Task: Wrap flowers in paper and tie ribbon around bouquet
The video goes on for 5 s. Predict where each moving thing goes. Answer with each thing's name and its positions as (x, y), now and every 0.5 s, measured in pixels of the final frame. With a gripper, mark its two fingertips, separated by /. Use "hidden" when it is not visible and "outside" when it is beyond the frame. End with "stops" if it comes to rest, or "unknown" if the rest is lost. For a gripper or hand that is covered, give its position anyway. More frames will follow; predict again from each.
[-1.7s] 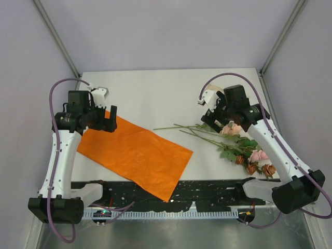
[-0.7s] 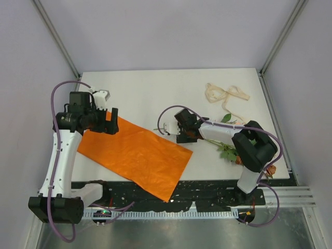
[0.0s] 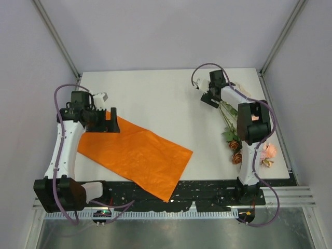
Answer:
orange wrapping paper: (136, 155) (136, 155) (136, 156) (134, 157) (139, 150) (152, 134) (166, 119) (174, 109) (171, 116) (167, 123) (168, 127)
robot's left gripper: (102, 131)/(119, 130) (97, 151)/(108, 138) (96, 163)/(103, 146) (98, 163)/(104, 146) (98, 162)/(104, 146) (103, 153)/(110, 138) (109, 119)/(115, 108) (96, 127)/(100, 113) (93, 128)/(99, 115) (101, 109)/(115, 106) (109, 112)/(122, 107)
robot's right gripper: (215, 104)/(222, 90) (161, 119)/(167, 109) (146, 133)/(152, 128) (142, 136)/(144, 136) (141, 135)/(142, 136) (148, 122)/(148, 122) (150, 98)/(150, 98) (146, 140)/(146, 139) (125, 143)/(133, 135) (156, 127)/(164, 121) (157, 139)/(164, 132)

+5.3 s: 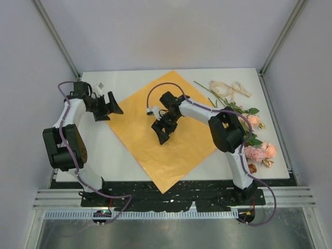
pale pink flower stem: (233, 107) (233, 107) (233, 107) (233, 108) (233, 108) (225, 108) (214, 108) (203, 111) (194, 120) (185, 129) (179, 125)
robot's left gripper: (110, 119)/(123, 112) (109, 112)/(122, 107) (114, 101)/(129, 103) (114, 103)/(129, 105) (114, 104)/(128, 105) (113, 102)/(128, 104) (105, 76)/(121, 80) (160, 108)/(165, 111) (174, 136)/(177, 136) (176, 137)/(178, 137) (179, 133)/(179, 133)
robot's right gripper: (162, 144)/(167, 136) (177, 136)/(182, 127) (230, 105)/(238, 100) (240, 110)/(247, 104) (240, 115)/(243, 113) (254, 98)/(254, 97) (262, 82)/(262, 81) (200, 108)/(200, 107) (187, 113)/(186, 113) (184, 115)/(184, 115) (185, 113)/(180, 104)

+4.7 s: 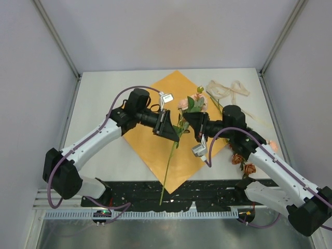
pale pink flower stem: (181, 134) (178, 117) (176, 100) (175, 95) (174, 99) (174, 100) (174, 100) (175, 100) (175, 100) (171, 101) (167, 103)
robot's left gripper: (179, 139)/(179, 139) (177, 110)/(177, 110) (177, 92)/(178, 92) (170, 98)/(175, 96) (147, 97)/(160, 93) (143, 118)/(149, 115) (144, 127)/(149, 125) (145, 129)/(148, 127) (146, 131)/(147, 131) (148, 132)/(148, 132) (148, 134)/(148, 134)
robot's right gripper: (183, 116)/(183, 115) (201, 99)/(199, 86) (216, 107)/(224, 89) (204, 120)/(213, 106) (206, 112)/(216, 103) (176, 118)/(183, 116) (169, 120)/(173, 119) (174, 118)/(179, 117) (186, 123)/(187, 123) (177, 127)/(178, 127) (167, 131)/(168, 131)

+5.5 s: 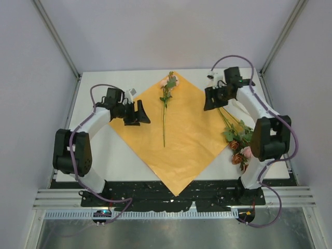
peach flower stem: (250, 134) (250, 134) (257, 121) (247, 107) (205, 120) (194, 123) (186, 107) (183, 102) stops
robot's left gripper: (140, 124)/(150, 122) (140, 116)/(150, 116) (139, 112)/(149, 112) (131, 82)/(143, 86) (182, 137)/(186, 138) (191, 138)/(192, 137) (189, 126)/(189, 126) (188, 101)/(188, 101) (183, 110)/(183, 110) (173, 112)/(179, 110) (160, 98)/(171, 99)
robot's right gripper: (204, 110)/(211, 108) (231, 122)/(237, 118) (245, 115)/(246, 114) (236, 106)/(236, 105) (195, 125)/(195, 125) (187, 127)/(187, 127) (194, 117)/(190, 107) (223, 110)/(229, 93) (214, 118)/(225, 102) (214, 117)/(225, 102) (236, 132)/(248, 126)

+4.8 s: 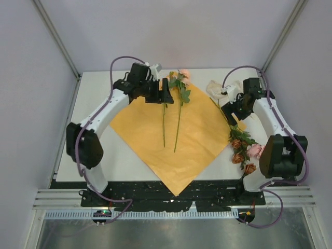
pink rose stem: (243, 135) (243, 136) (249, 125) (226, 127) (201, 126) (185, 107) (178, 99) stops
rust-brown rose stem: (237, 140) (236, 142) (246, 130) (223, 129) (197, 125) (179, 106) (171, 96) stops
robot's left gripper: (163, 102)/(174, 102) (156, 103)/(167, 105) (153, 102)/(164, 104) (164, 96)/(170, 102) (188, 142)/(193, 143) (189, 133)/(189, 133) (178, 93)/(178, 93) (177, 101)/(178, 101) (168, 107)/(175, 104) (158, 121)/(159, 121) (165, 130)/(165, 130)
robot's right gripper: (230, 124)/(241, 115) (235, 143)/(243, 139) (257, 125)/(258, 124) (227, 126)/(226, 124) (199, 124)/(198, 123) (195, 121)/(190, 113) (214, 99)/(218, 81) (210, 108)/(219, 92) (204, 110)/(215, 97) (194, 120)/(199, 118) (191, 126)/(193, 126)

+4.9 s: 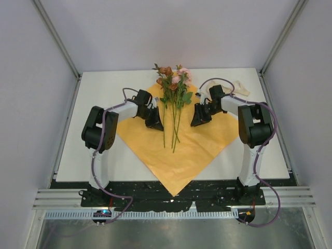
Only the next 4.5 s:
robot's left gripper: (164, 130)/(164, 130) (170, 131)/(170, 131) (145, 126)/(156, 135) (144, 150)/(145, 167) (146, 132)/(154, 137) (149, 133)/(154, 133) (150, 129)/(153, 129) (151, 130)/(152, 130) (148, 124)/(151, 124) (159, 131)/(160, 132)
robot's right gripper: (191, 126)/(193, 126) (189, 127)/(190, 128) (191, 126)/(194, 126) (190, 138)/(191, 137) (196, 129)/(199, 129) (181, 105)/(189, 106) (177, 103)/(184, 105) (169, 105)/(176, 107) (188, 108)/(194, 109) (199, 142)/(200, 142)

